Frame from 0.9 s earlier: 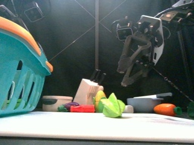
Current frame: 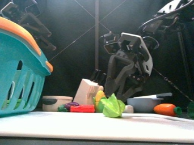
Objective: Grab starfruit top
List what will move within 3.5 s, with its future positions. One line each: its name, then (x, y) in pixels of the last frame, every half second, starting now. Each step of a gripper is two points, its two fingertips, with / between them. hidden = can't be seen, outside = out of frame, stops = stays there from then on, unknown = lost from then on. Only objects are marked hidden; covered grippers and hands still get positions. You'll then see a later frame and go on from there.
green starfruit top: (113, 106) (117, 108) (117, 108) (112, 107) (107, 106) stops
left gripper: (50, 35)/(55, 49) (50, 36)/(55, 50) (51, 37)/(56, 50) (51, 38)/(56, 51) (51, 39)/(56, 53) stops
right gripper: (108, 97)/(119, 103) (112, 106)/(125, 107) (113, 108)/(127, 107) (113, 100)/(122, 100) (112, 91)/(118, 93) (102, 99)/(112, 101) (101, 109)/(112, 107) (102, 114)/(112, 110)

